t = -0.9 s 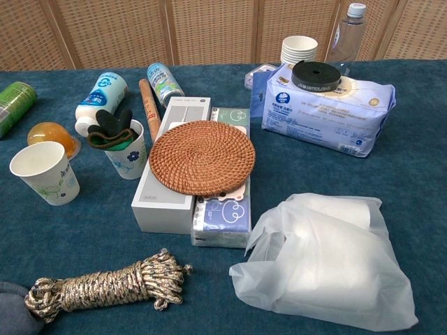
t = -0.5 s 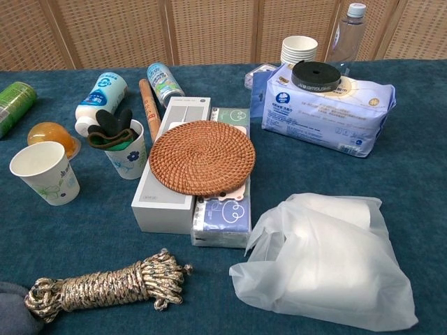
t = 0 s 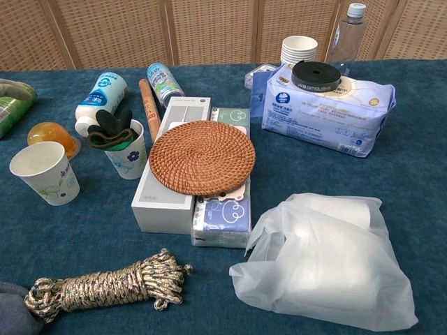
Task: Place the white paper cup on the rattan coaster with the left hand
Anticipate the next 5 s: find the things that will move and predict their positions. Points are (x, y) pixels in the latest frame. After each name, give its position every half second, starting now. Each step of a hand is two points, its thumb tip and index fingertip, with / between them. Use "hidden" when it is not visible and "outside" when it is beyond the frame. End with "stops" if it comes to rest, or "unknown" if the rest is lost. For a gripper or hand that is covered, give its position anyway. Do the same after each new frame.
white paper cup with green flower print: (46, 173) (46, 173) (46, 173) (46, 173) (43, 171) (34, 160) (36, 100) (132, 81) (197, 107) (205, 126) (207, 127)
left robot hand: (0, 164)/(33, 97) (26, 185)/(63, 117) (43, 196)/(77, 129) (54, 198)/(87, 138) (56, 187)/(74, 154) (46, 174)/(62, 143) (50, 117)/(65, 84) (144, 95)/(158, 63) (208, 122)/(223, 90) (214, 142)/(231, 109) (215, 144)/(232, 111)

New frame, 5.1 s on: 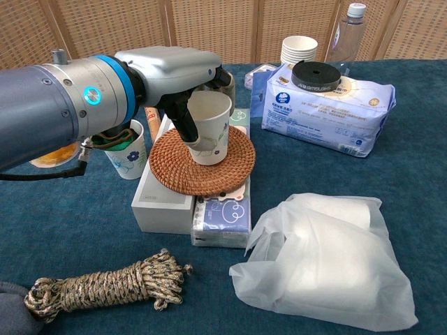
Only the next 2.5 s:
white paper cup with green flower print: (207, 128) (203, 128) (198, 126) stops
left robot hand: (215, 144)/(233, 112) (209, 146)/(230, 104) (202, 141)/(235, 75) (173, 100)/(186, 31) (92, 61)/(74, 1) (14, 54)/(0, 0)

